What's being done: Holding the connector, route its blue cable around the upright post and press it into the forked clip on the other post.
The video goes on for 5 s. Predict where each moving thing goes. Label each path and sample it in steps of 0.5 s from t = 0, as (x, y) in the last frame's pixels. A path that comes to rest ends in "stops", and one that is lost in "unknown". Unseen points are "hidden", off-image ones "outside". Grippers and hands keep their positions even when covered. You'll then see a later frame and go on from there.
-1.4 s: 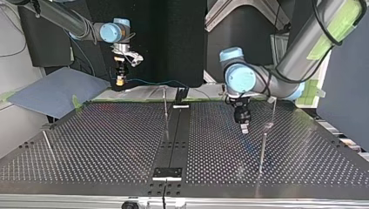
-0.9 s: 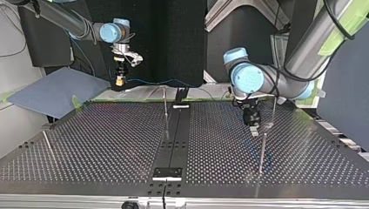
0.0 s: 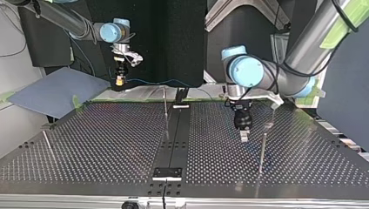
robot's left gripper: (246, 136) (254, 139) (257, 136) (253, 134) (246, 134) (241, 132) (239, 125) (232, 116) (227, 108) (220, 105) (218, 104)

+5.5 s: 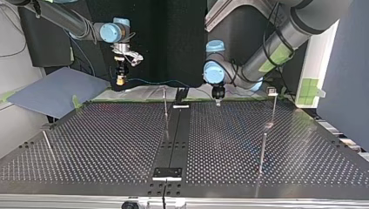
robot's left gripper: (219, 101) (217, 100) (217, 98) (216, 98) (210, 91) (203, 89) (196, 85) (187, 85) (184, 88) stops
robot's right gripper: (122, 81) (122, 81) (122, 81) (123, 81) (124, 82) (126, 83) (129, 84) (131, 85) (134, 85) stops

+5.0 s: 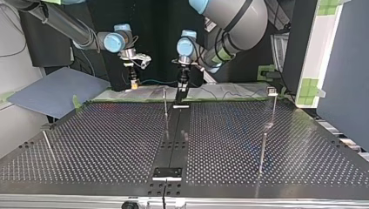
robot's right gripper: (136, 85) (136, 85) (134, 85) (131, 86) (133, 86) (133, 86) (134, 86) (132, 88) stops

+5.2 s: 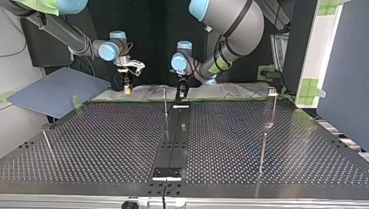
blue cable with connector: (194, 92) (193, 96) (191, 102) (190, 107) (188, 108) (188, 106) (187, 104) (187, 97) stops
robot's left gripper: (182, 95) (182, 100) (185, 105) (186, 108) (188, 108) (188, 106) (181, 103) (175, 92) (172, 88) (168, 80) (169, 81)
robot's right gripper: (129, 89) (127, 91) (121, 98) (115, 102) (104, 103) (103, 102) (106, 102) (106, 101) stops

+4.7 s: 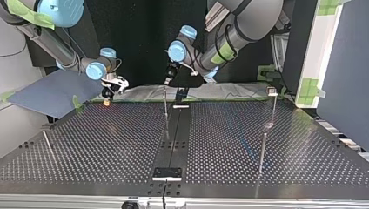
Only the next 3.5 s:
robot's left gripper: (168, 80) (169, 80) (167, 79) (169, 78) (175, 77) (178, 73) (183, 68) (192, 60)
robot's right gripper: (108, 101) (109, 101) (108, 101) (108, 101) (108, 100) (108, 100) (108, 104) (108, 111)

